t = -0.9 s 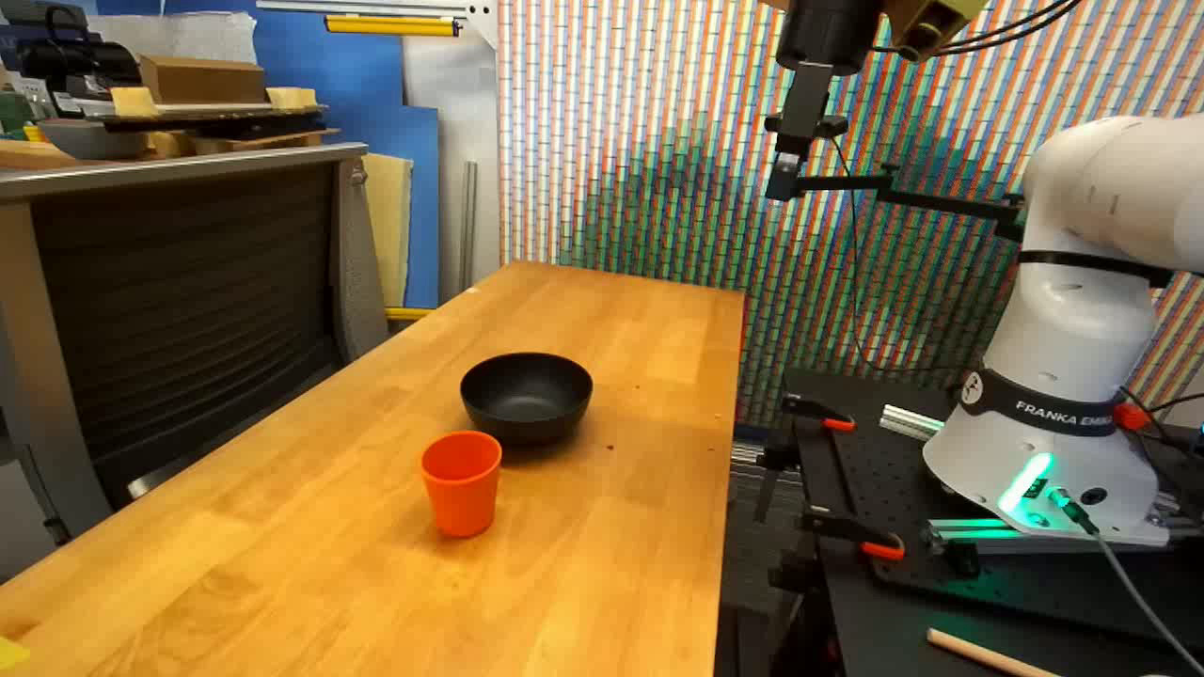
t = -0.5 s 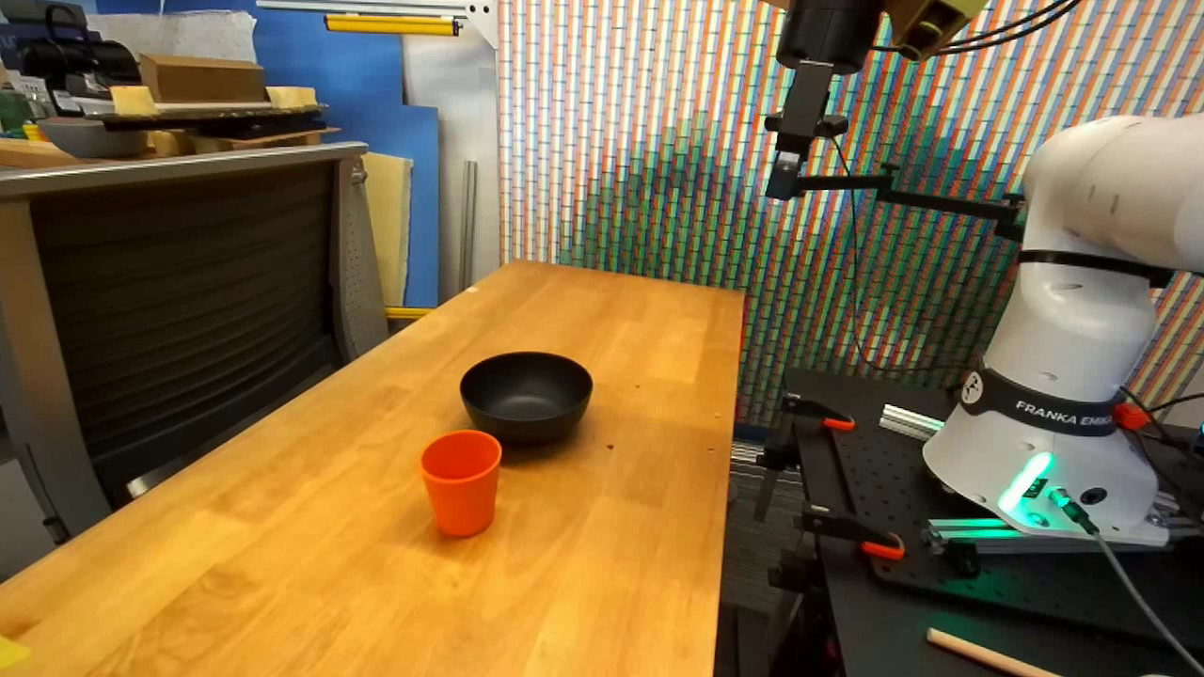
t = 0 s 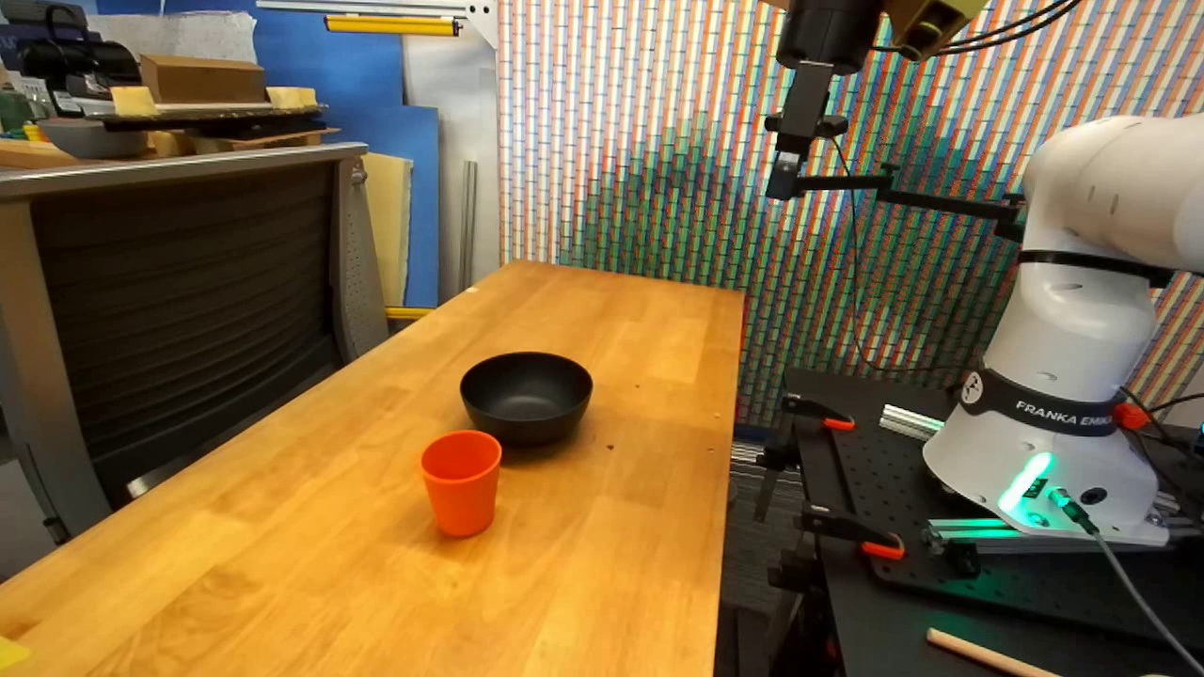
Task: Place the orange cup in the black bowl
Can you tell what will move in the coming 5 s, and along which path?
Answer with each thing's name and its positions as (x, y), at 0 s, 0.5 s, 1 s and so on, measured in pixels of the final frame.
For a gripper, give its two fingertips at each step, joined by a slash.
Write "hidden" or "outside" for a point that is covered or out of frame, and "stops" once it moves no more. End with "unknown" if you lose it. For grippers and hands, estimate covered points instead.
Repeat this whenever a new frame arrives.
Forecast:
orange cup: (461, 483) (461, 483) (461, 483) (461, 483) (461, 483) (459, 482) (451, 478) (442, 473) (451, 392) (488, 329) (526, 329)
gripper: (777, 197)/(775, 201) (777, 197)/(775, 200) (764, 193)/(755, 195) (666, 259)/(635, 274) (586, 340)/(553, 378) (499, 401)/(461, 455) (480, 439)/(450, 484) (470, 461)/(461, 472) (465, 428)/(463, 430) (521, 311)/(519, 312) (550, 354)/(548, 355)

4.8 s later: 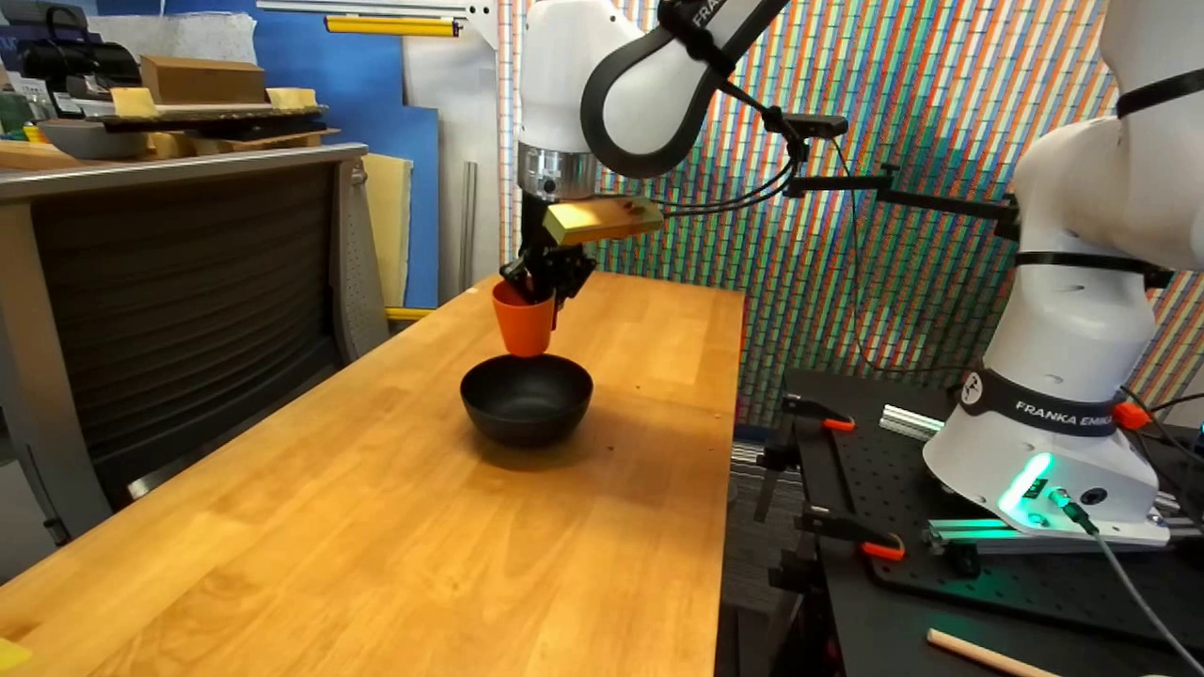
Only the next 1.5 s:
orange cup: (525, 318) (527, 345) (530, 373) (532, 399)
gripper: (547, 327)/(544, 328) (555, 396)/(552, 397) (549, 396)/(518, 405) (563, 290)/(508, 306)

